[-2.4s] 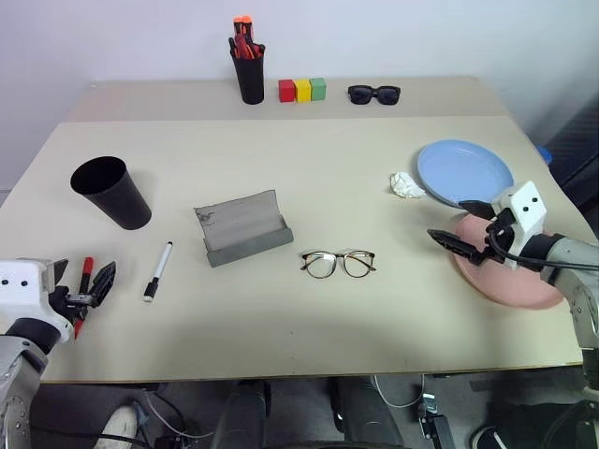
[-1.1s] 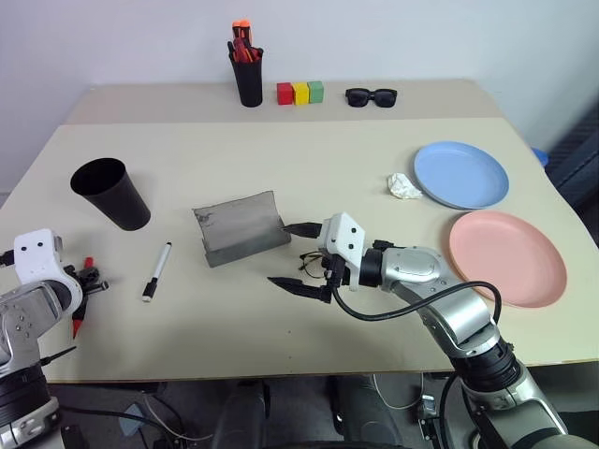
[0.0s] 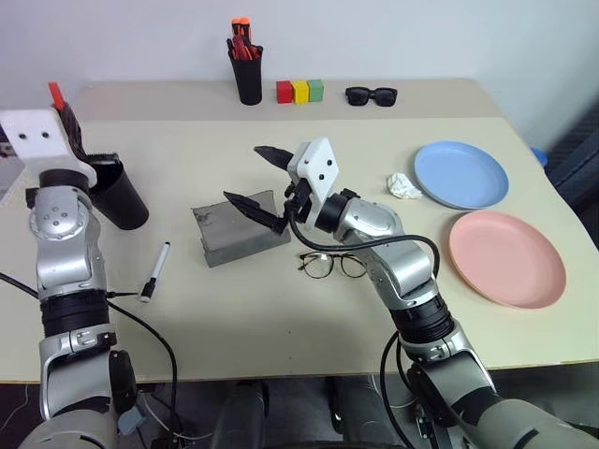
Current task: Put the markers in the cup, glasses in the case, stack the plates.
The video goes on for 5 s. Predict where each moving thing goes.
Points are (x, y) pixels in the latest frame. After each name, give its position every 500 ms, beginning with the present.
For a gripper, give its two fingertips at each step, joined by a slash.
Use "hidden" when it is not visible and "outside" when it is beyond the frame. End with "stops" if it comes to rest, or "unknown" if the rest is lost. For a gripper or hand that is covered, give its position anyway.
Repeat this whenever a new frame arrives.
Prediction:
red and black marker: (71, 127) (111, 189) (119, 200) (119, 200) hidden (119, 200) (122, 197) hidden (124, 195) stops
white marker with black cap: (158, 271) (158, 271) (158, 271) (158, 271) (145, 118) (93, 122) hidden hidden (107, 196) stops
gray glasses case: (243, 229) (243, 229) (243, 229) (243, 229) (243, 229) (243, 229) (243, 229) (243, 229) (243, 229) (256, 235) (255, 235)
left gripper: (58, 105)/(67, 102) (41, 120)/(79, 114) (96, 206)/(145, 204) (148, 253)/(169, 250) (141, 104)/(153, 102) (79, 102)/(90, 100) (63, 113)/(105, 112) (151, 141)/(193, 153) (238, 242)/(248, 257) (246, 254)/(253, 264) (241, 232)/(250, 260)
right gripper: (223, 192)/(254, 149) (224, 194)/(255, 150) (242, 199)/(270, 157) (247, 205)/(274, 164) (243, 204)/(270, 162) (232, 207)/(259, 162) (231, 208)/(258, 164) (259, 224)/(280, 178) (306, 257)/(317, 210) (322, 275)/(328, 227) (335, 263)/(336, 244)

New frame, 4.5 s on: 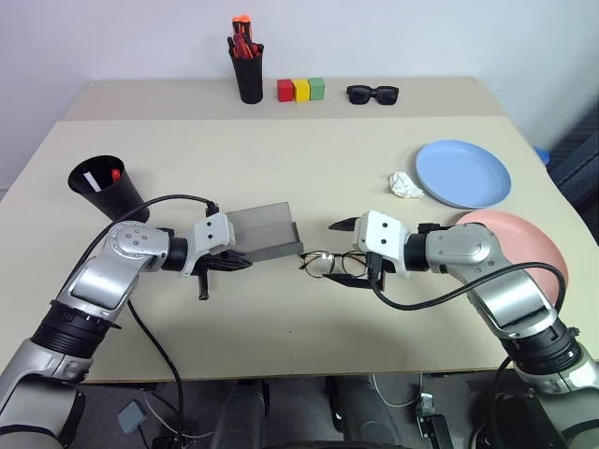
gray glasses case: (256, 235) (255, 235) (255, 235) (255, 235) (256, 236) (257, 239) (258, 252) (257, 262) stops
clear-lens eyeglasses: (338, 264) (338, 264) (317, 241) (261, 233) (262, 238) (260, 243) (257, 253) hidden hidden hidden hidden
blue plate: (463, 175) (463, 175) (463, 175) (463, 175) (463, 175) (463, 175) (463, 175) (463, 175) (469, 164) (503, 217) (517, 258)
left gripper: (246, 254)/(253, 264) (241, 232)/(250, 260) (195, 243)/(217, 268) (161, 254)/(188, 275) (181, 239)/(202, 255) (222, 216)/(233, 224) (249, 218)/(255, 224) (255, 223)/(262, 233) (260, 219)/(269, 228) (282, 218)/(291, 229) (292, 217)/(300, 228)
right gripper: (322, 275)/(328, 227) (335, 263)/(336, 244) (318, 235)/(318, 229) (265, 230)/(266, 224) (281, 234)/(285, 221) (306, 238)/(313, 213) (325, 230)/(336, 200) (406, 197)/(419, 181) (426, 184)/(433, 174) (461, 231)/(472, 215) (439, 228)/(457, 207)

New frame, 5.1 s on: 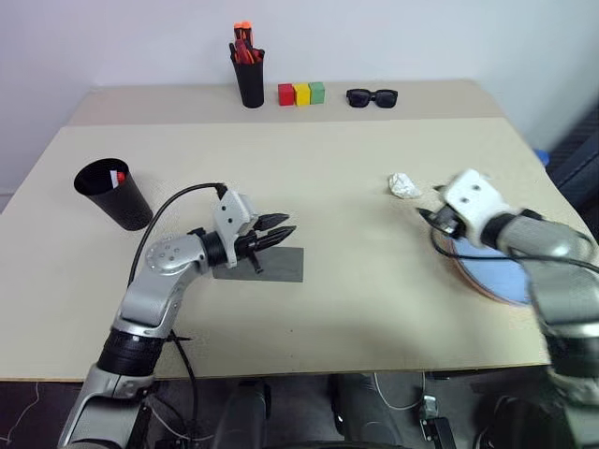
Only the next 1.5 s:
crumpled white paper: (405, 186) (428, 184) (461, 181) hidden
left gripper: (289, 216)/(297, 226) (270, 213)/(278, 223) (230, 220)/(241, 228) (155, 239)/(169, 242)
right gripper: (416, 208)/(434, 187) (417, 192)/(433, 180) (436, 196)/(448, 185) (392, 214)/(407, 198)

